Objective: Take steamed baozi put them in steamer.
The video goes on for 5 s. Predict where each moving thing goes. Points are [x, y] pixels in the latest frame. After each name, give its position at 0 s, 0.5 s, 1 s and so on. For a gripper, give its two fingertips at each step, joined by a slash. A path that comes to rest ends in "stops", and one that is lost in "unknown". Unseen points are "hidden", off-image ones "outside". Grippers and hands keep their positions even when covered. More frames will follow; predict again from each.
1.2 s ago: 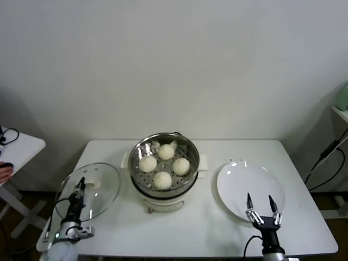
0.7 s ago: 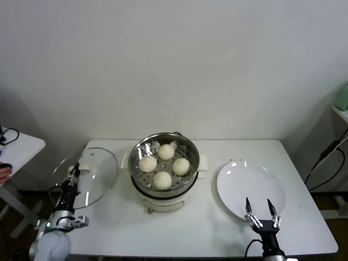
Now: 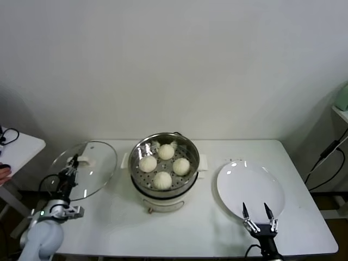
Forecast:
glass lid with white handle: [83, 171] [87, 163] [95, 155] [113, 152] [131, 152] [144, 155] [157, 159] [165, 161] stops
robot's left gripper: [75, 156]/[76, 158] [75, 149]/[76, 150] [83, 139]/[84, 141] [102, 135]/[103, 136] [124, 134]/[125, 135] [143, 136]/[144, 137] [157, 139]/[158, 141] [161, 142]/[162, 144] stops

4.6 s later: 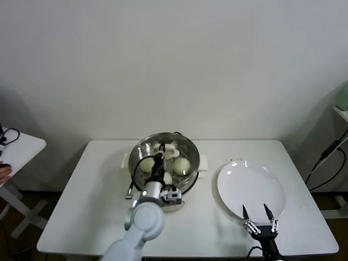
robot's left gripper: [162, 143]/[162, 144] [162, 144]/[163, 145] [162, 143]/[163, 146] [161, 140]/[162, 147] [161, 142]/[163, 149] [157, 145]/[159, 153] [150, 147]/[152, 155] [119, 146]/[133, 156] [93, 163]/[118, 168] [78, 184]/[102, 183] [75, 193]/[98, 189]

